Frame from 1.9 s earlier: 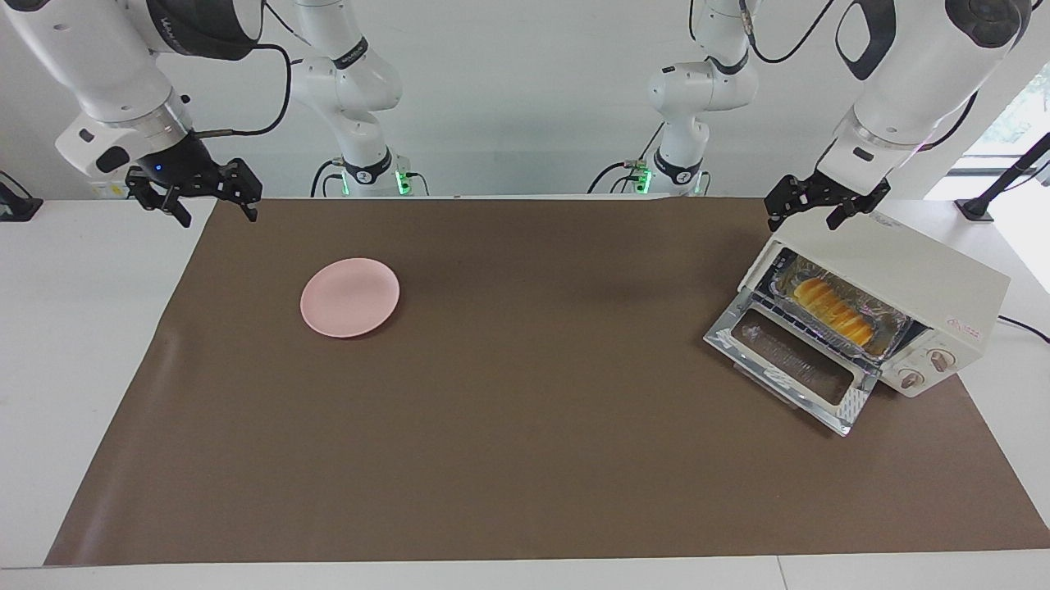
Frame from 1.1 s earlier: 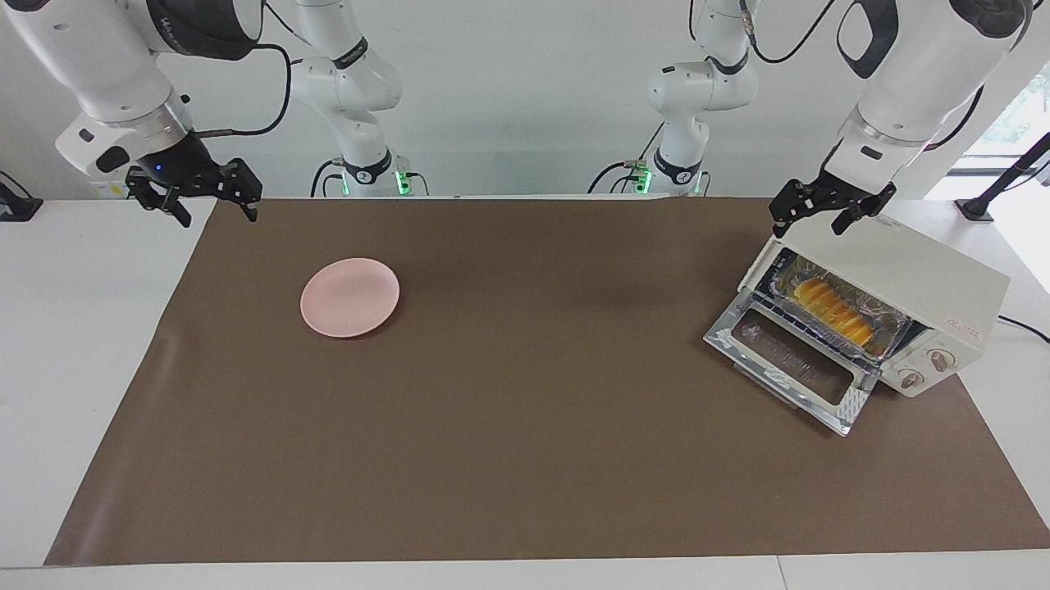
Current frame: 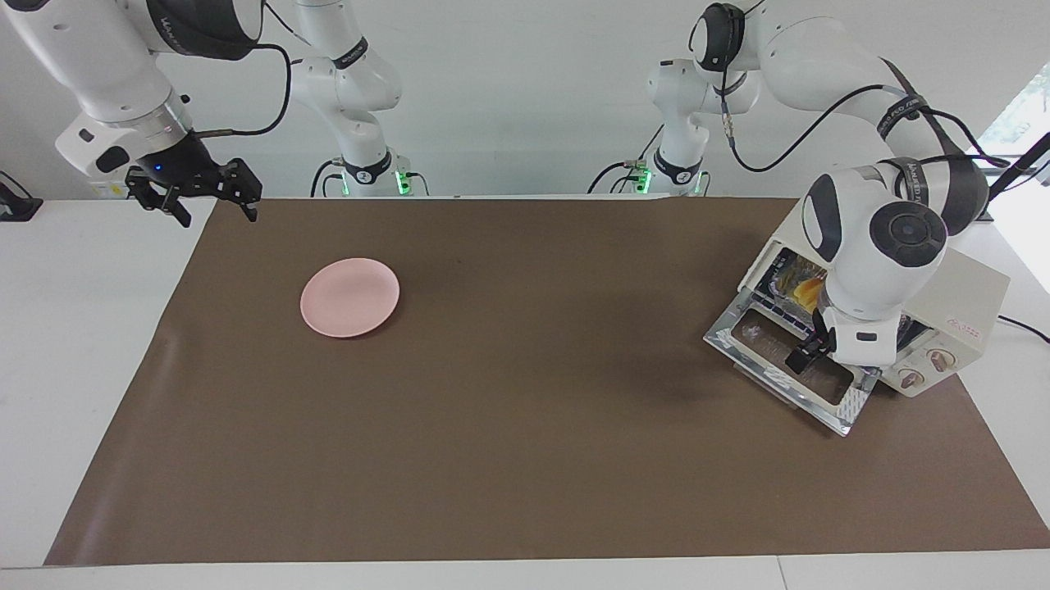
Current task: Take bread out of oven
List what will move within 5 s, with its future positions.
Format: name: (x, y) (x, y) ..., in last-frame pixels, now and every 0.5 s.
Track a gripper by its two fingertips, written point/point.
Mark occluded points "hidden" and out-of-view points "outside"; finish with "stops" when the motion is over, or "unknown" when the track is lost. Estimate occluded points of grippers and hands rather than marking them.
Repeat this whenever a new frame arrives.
ridged golden bread loaf: (833, 313) (833, 313) (833, 313) (830, 318) (816, 330) (723, 338) (580, 341) (532, 347) stops
aluminium foil tray: (837, 311) (837, 311) (837, 311) (834, 315) (822, 327) (733, 336) (591, 335) (540, 340) stops
robot's left gripper: (804, 366)/(843, 334) (806, 350)/(839, 316) (799, 348)/(830, 317) (802, 344)/(815, 331) (802, 344)/(802, 344) (711, 348)/(712, 348) (545, 336)/(545, 336) (505, 343)/(510, 343) (543, 343)/(590, 334) (749, 272)/(805, 262) (776, 211)/(828, 205)
robot's right gripper: (189, 222)/(251, 217) (189, 222)/(251, 217) (189, 222)/(251, 217) (189, 222)/(251, 217) (189, 222)/(251, 217) (189, 222)/(251, 217) (189, 222)/(251, 217) (189, 222)/(251, 217) (189, 222)/(250, 217) (212, 229)/(273, 225) (344, 285)/(397, 288)

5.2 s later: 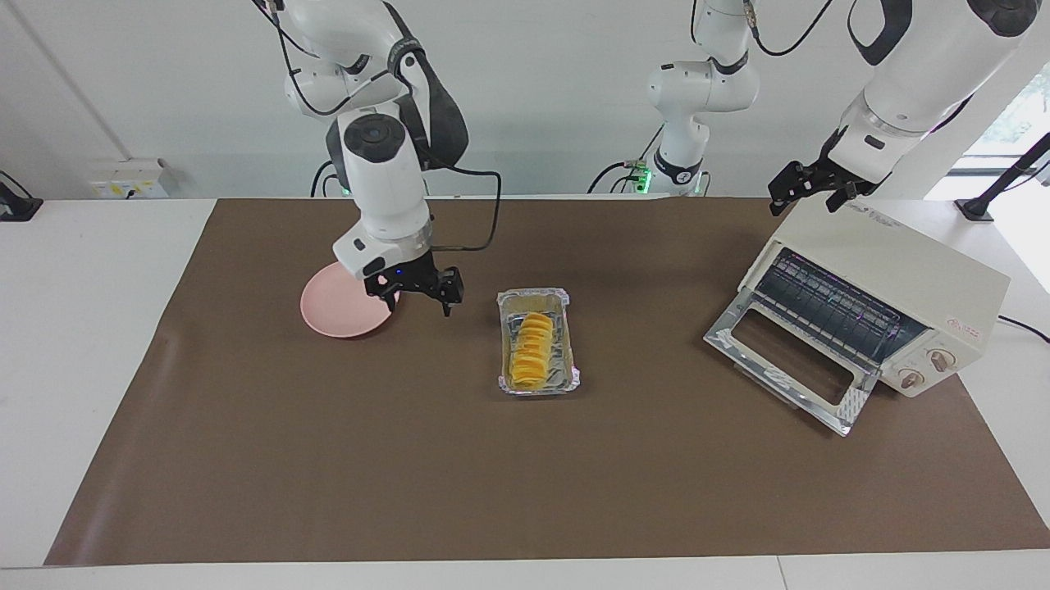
ridged golden bread loaf: (532, 349) (532, 349) (532, 349) (532, 349) (532, 349) (530, 350) (498, 359) (414, 379) (362, 403) (350, 414) (354, 410)
aluminium foil tray: (536, 343) (536, 343) (536, 343) (536, 343) (536, 343) (535, 344) (504, 352) (418, 372) (364, 396) (348, 406) (352, 402)
robot's right gripper: (392, 307)/(443, 312) (443, 323)/(490, 331) (470, 343)/(515, 350) (470, 350)/(515, 354) (479, 359)/(513, 358) (504, 360)/(505, 360) (485, 360)/(486, 360) (379, 387)/(379, 387) (315, 416)/(316, 416) (312, 426)/(313, 426) (306, 425)/(326, 421)

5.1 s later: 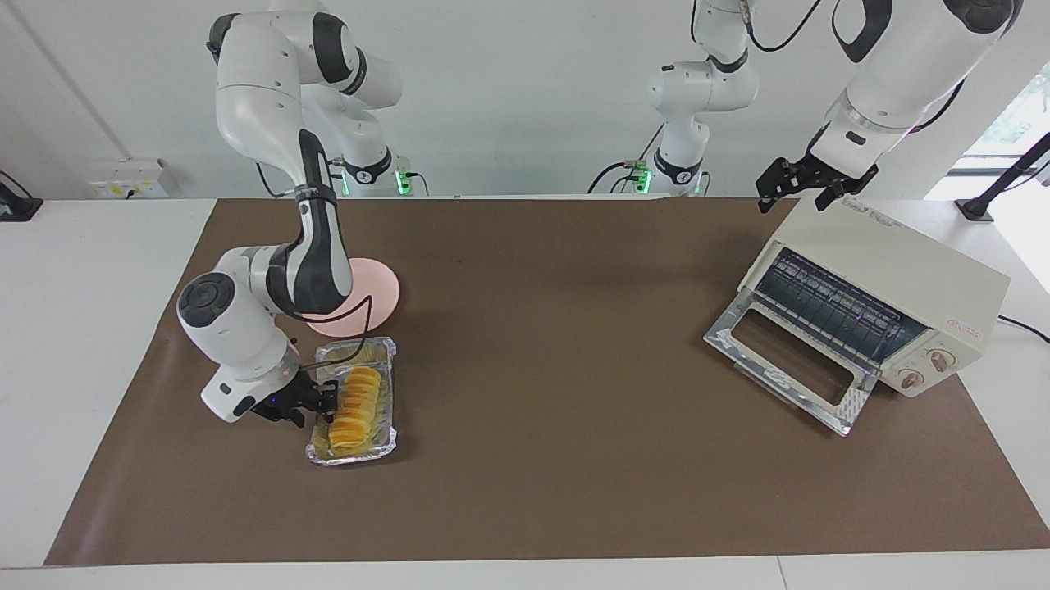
ridged golden bread loaf: (354, 410) (354, 410) (354, 410) (354, 410) (355, 410) (354, 406) (345, 389) (337, 330) (345, 305) (359, 295) (362, 299)
robot's right gripper: (303, 423)/(328, 419) (285, 404)/(337, 395) (316, 402)/(368, 395) (329, 409)/(379, 403) (340, 412)/(373, 408) (350, 412)/(356, 412) (341, 399)/(346, 398) (329, 337)/(335, 337) (342, 291)/(347, 291) (356, 299)/(360, 299) (354, 303)/(367, 302)

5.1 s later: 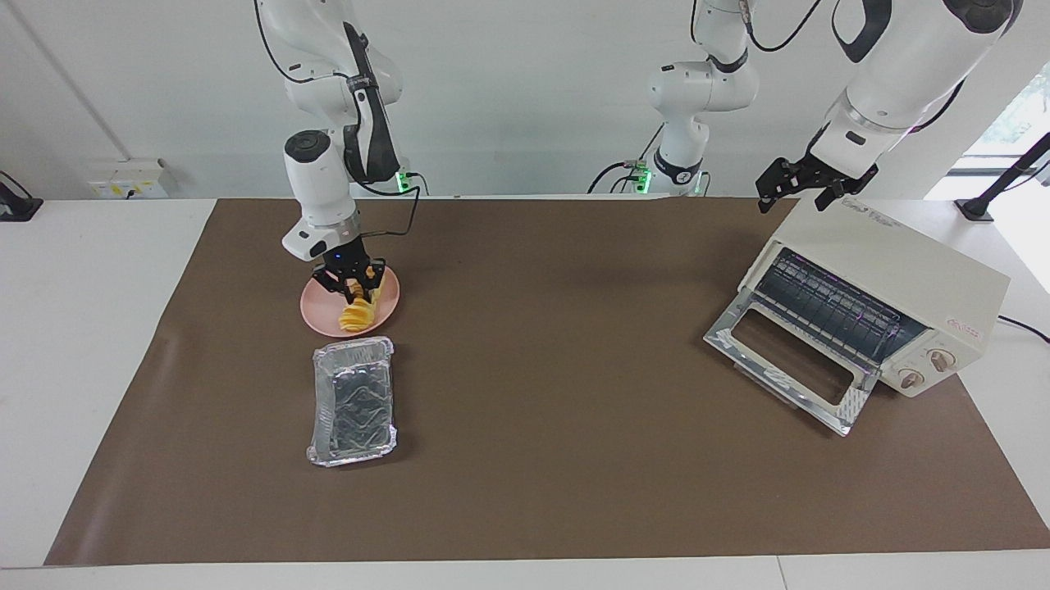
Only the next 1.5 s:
robot's right gripper: (352, 303)/(369, 301) (297, 281)/(348, 277) (242, 231)/(298, 222) (215, 204)/(275, 195)

